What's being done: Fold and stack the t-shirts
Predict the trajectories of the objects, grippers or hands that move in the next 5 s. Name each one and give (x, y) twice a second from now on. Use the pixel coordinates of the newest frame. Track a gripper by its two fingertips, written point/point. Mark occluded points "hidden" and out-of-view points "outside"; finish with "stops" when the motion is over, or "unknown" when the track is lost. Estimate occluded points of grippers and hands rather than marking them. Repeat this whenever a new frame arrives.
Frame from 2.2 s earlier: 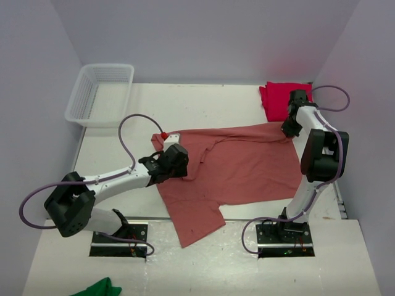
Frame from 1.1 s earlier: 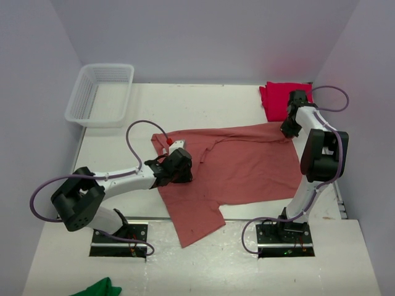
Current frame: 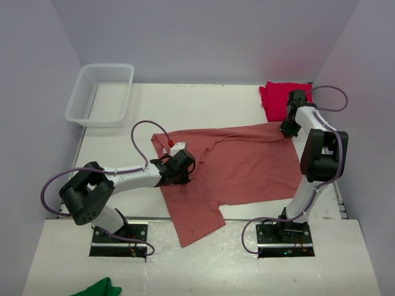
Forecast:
robot's left gripper: (185, 179)/(187, 179) (185, 177)/(187, 177) (182, 170)/(182, 170) (175, 172)/(175, 172) (173, 176)/(173, 176) (175, 178)/(175, 178) (178, 175)/(178, 175) (180, 169)/(180, 169) (171, 161)/(171, 161) (168, 156)/(168, 156) (165, 148)/(165, 148)
robot's right gripper: (287, 137)/(287, 137) (286, 137)/(286, 137) (286, 136)/(286, 136) (290, 132)/(290, 132) (293, 128)/(293, 128) (292, 131)/(292, 131) (282, 135)/(294, 141) (222, 137)/(228, 137) (200, 158)/(206, 157) (197, 161)/(202, 160) (195, 164)/(200, 163)

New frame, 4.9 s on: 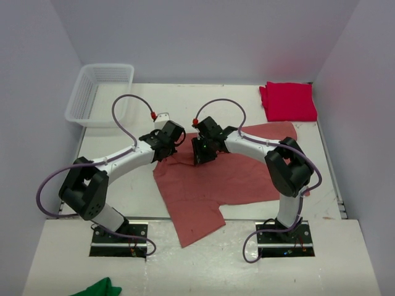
robot's left gripper: (166, 149)/(166, 149) (164, 147)/(164, 147) (165, 146)/(165, 146) (165, 144)/(165, 144) (165, 147)/(165, 147) (179, 162)/(179, 162) (179, 174)/(179, 174) (178, 179)/(178, 179) (170, 189)/(183, 190) (162, 143)/(162, 143) (158, 138)/(162, 137)
robot's right gripper: (195, 164)/(200, 163) (195, 166)/(200, 164) (193, 163)/(197, 162) (194, 163)/(195, 163) (199, 162)/(199, 162) (209, 169)/(209, 169) (212, 176)/(212, 176) (213, 178)/(213, 178) (210, 179)/(217, 177) (216, 169)/(216, 169) (209, 169)/(216, 166)

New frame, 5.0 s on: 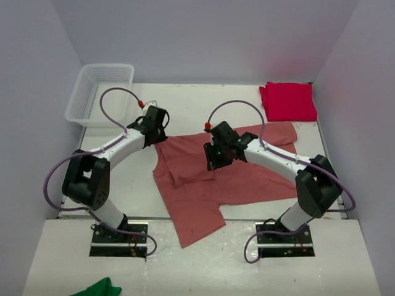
salmon-red t-shirt: (226, 175) (226, 175) (226, 175) (223, 173) (220, 171) (217, 170) (214, 169) (211, 168) (208, 167) stops
robot's left gripper: (158, 138)/(162, 137) (158, 139)/(161, 138) (160, 139)/(160, 139) (154, 135)/(154, 135) (156, 134)/(156, 134) (157, 130)/(157, 130) (156, 124)/(156, 124) (161, 114)/(161, 114) (155, 116)/(161, 113) (171, 99)/(171, 99) (183, 135)/(183, 135)
robot's right gripper: (209, 169)/(216, 166) (210, 167)/(217, 165) (209, 168)/(216, 166) (210, 169)/(217, 167) (219, 158)/(219, 158) (218, 176)/(218, 176) (211, 177)/(211, 177) (204, 177)/(204, 177) (202, 167)/(207, 166) (224, 153)/(224, 153) (233, 176)/(233, 176)

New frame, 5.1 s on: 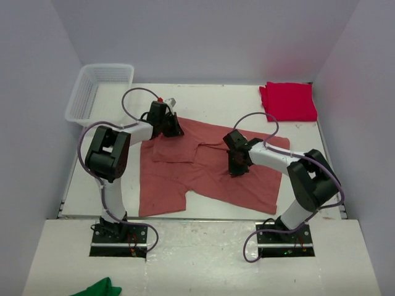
salmon-red t-shirt: (207, 167) (201, 159) (197, 153) stops
robot's left gripper: (184, 134)/(184, 134) (179, 126)/(179, 126) (175, 122)/(175, 122) (174, 109)/(182, 108) (169, 147)/(178, 146) (172, 155)/(180, 155) (171, 156)/(180, 157) (172, 157)/(180, 158) (170, 157)/(179, 158) (155, 169)/(165, 167) (134, 187)/(143, 182)
robot's right gripper: (233, 176)/(233, 176) (225, 170)/(225, 170) (226, 172)/(228, 172) (230, 177)/(244, 179) (249, 198)/(258, 205) (253, 203)/(262, 211) (254, 201)/(259, 207) (257, 203)/(257, 203) (253, 199)/(253, 199) (241, 187)/(241, 187) (239, 188)/(239, 188)

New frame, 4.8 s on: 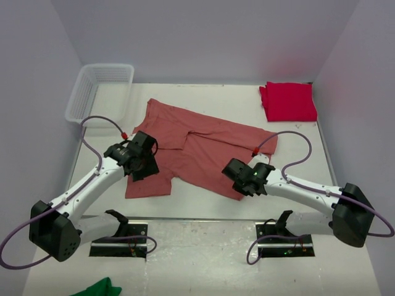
salmon-red t-shirt: (197, 152) (197, 152) (197, 152) (197, 152) (196, 152) (197, 152) (198, 149) (201, 144) (202, 142) stops
robot's left gripper: (144, 177)/(156, 173) (126, 189)/(135, 183) (126, 193)/(132, 188) (124, 196)/(130, 191) (126, 193)/(126, 193) (126, 187)/(126, 187) (127, 171)/(127, 171) (126, 142)/(126, 142) (129, 132)/(129, 132) (138, 117)/(138, 117) (146, 110)/(146, 110)
robot's right gripper: (240, 187)/(240, 187) (240, 190)/(240, 190) (240, 189)/(240, 189) (241, 189)/(241, 189) (242, 188)/(242, 188) (248, 190)/(248, 190) (259, 183)/(259, 183) (267, 179)/(267, 179) (267, 174)/(267, 174) (268, 166)/(268, 166) (268, 162)/(268, 162)

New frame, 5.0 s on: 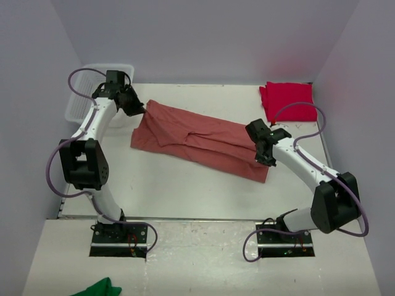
robot's left gripper: (146, 111)/(146, 111) (149, 108)/(149, 108) (153, 106)/(153, 106) (154, 103)/(154, 103) (153, 106)/(164, 99) (156, 88)/(174, 82) (158, 121)/(158, 121) (159, 138)/(166, 136) (165, 139)/(170, 137) (166, 135)/(171, 132) (165, 136)/(170, 133)
robot's right gripper: (268, 163)/(268, 163) (267, 158)/(267, 158) (267, 156)/(267, 156) (269, 153)/(269, 153) (265, 147)/(270, 149) (242, 116)/(259, 118) (210, 129)/(211, 129) (222, 147)/(224, 146) (231, 145)/(235, 145) (234, 151)/(237, 150) (235, 153)/(238, 152)

